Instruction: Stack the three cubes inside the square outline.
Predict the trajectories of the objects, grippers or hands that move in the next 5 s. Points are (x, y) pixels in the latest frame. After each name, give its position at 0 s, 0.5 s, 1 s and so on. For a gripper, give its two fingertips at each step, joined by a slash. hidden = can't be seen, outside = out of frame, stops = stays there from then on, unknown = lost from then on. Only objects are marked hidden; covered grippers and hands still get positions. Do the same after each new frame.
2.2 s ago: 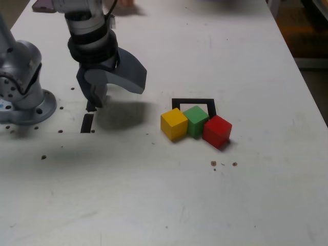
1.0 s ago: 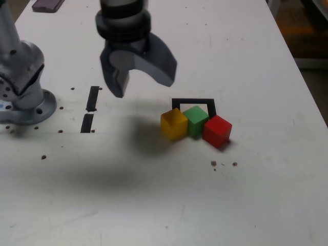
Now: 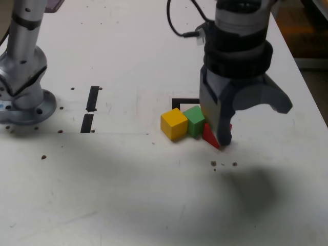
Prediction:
red cube: (217, 132) (218, 132) (218, 132) (229, 133) (234, 134) (233, 135) (232, 138) (243, 109) (244, 95) (238, 91) (218, 91)
green cube: (196, 121) (196, 121) (196, 121) (196, 121) (196, 121) (196, 121) (196, 121) (196, 121) (196, 121) (196, 121) (189, 122)
gripper: (278, 123)/(224, 134) (263, 128)/(221, 142) (252, 125)/(215, 136) (251, 115)/(212, 128) (256, 130)/(218, 141) (242, 150)/(218, 155) (231, 158)/(226, 158) (241, 128)/(238, 129) (251, 108)/(248, 109) (244, 102)/(241, 103) (219, 116)/(216, 116)

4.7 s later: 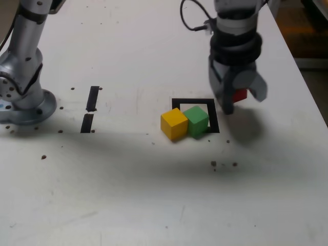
red cube: (235, 89) (207, 93) (184, 85) (192, 70) (212, 91) (204, 109) (199, 101) (197, 99) (197, 103) (196, 106) (192, 108)
yellow cube: (174, 124) (164, 127) (162, 127) (162, 127) (161, 128) (150, 129) (136, 130) (130, 131) stops
green cube: (196, 121) (184, 123) (182, 124) (182, 124) (180, 124) (170, 126) (155, 127) (150, 128) stops
gripper: (236, 106)/(233, 107) (205, 113)/(202, 113) (161, 114)/(158, 114) (194, 82)/(192, 82) (214, 105)/(211, 106) (197, 132)/(195, 132) (182, 130)/(179, 130) (200, 114)/(194, 115) (204, 122)/(186, 121) (218, 125)/(193, 125) (218, 126)/(184, 125)

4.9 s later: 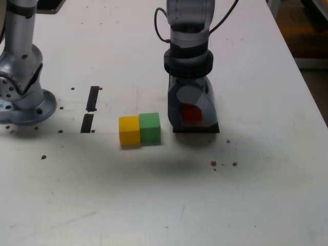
gripper: (215, 126)/(185, 126) (225, 123)/(183, 122) (225, 90)/(181, 93) (198, 82)/(150, 77) (134, 111)/(105, 83) (93, 134)/(77, 97) (107, 148)/(91, 109) (119, 150)/(102, 110) (133, 148)/(111, 111) (140, 155)/(118, 121) (132, 143)/(120, 126)

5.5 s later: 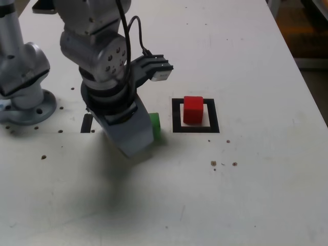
yellow cube: (130, 131) (127, 125) (119, 115) (127, 100) (162, 86) (186, 82) (189, 83) (191, 82) (196, 80) (196, 88) (196, 91)
gripper: (124, 132)/(120, 127) (120, 128)/(119, 127) (111, 123)/(110, 121) (115, 108)/(114, 107) (156, 98)/(155, 97) (182, 90)/(181, 90) (185, 97)/(184, 97) (178, 94)/(178, 94) (190, 93)/(189, 93) (192, 101)/(189, 101) (211, 108)/(183, 110)

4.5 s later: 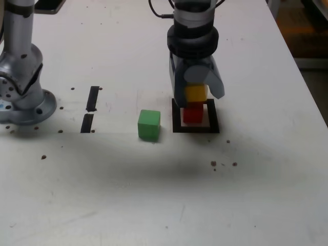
gripper: (192, 101)/(189, 101) (211, 108)/(183, 110) (227, 106)/(182, 109) (226, 82)/(179, 88) (201, 80)/(151, 83) (171, 99)/(119, 97) (162, 120)/(117, 109) (164, 131)/(122, 116) (173, 139)/(133, 124) (157, 136)/(134, 128) (152, 138)/(132, 131)

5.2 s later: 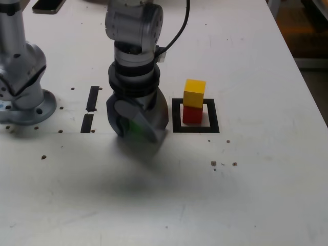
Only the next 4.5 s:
green cube: (139, 122) (131, 101) (142, 56) (177, 57) (191, 61) (196, 67) (196, 72) (198, 77) (201, 76) (201, 76)
gripper: (146, 137)/(133, 132) (130, 115)/(120, 112) (146, 73)/(135, 70) (185, 76)/(168, 73) (199, 80)/(183, 76) (208, 86)/(189, 82) (214, 91)/(190, 86) (228, 94)/(190, 87) (234, 90)/(191, 84) (208, 64)/(159, 61)

